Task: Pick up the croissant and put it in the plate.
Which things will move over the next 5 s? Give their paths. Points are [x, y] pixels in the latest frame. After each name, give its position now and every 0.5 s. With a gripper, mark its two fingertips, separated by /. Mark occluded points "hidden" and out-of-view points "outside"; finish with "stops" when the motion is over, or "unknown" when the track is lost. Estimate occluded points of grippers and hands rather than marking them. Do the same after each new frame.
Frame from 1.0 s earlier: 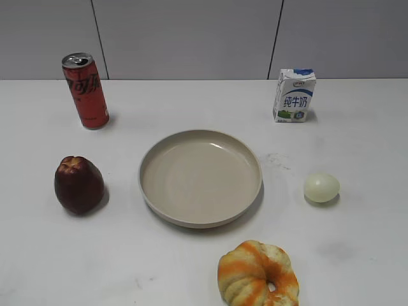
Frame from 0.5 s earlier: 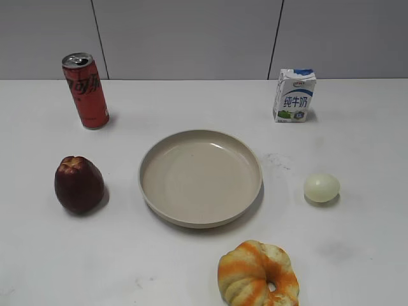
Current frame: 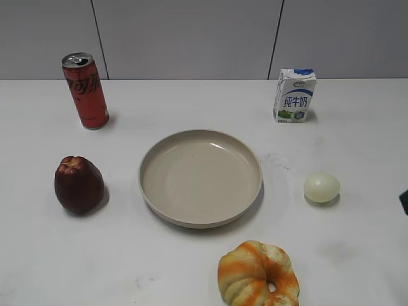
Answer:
orange-striped ring croissant: [258, 275] [258, 275] [258, 276] [260, 270] [241, 217] [206, 164] [199, 176] stops
robot's right gripper: outside [296, 211]/[319, 190] [235, 284]/[252, 251] [242, 275]/[245, 269] [223, 192]/[226, 186] [190, 152]/[193, 148] [181, 169]/[200, 140] [241, 103]/[270, 85] [365, 82]/[400, 75] outside outside

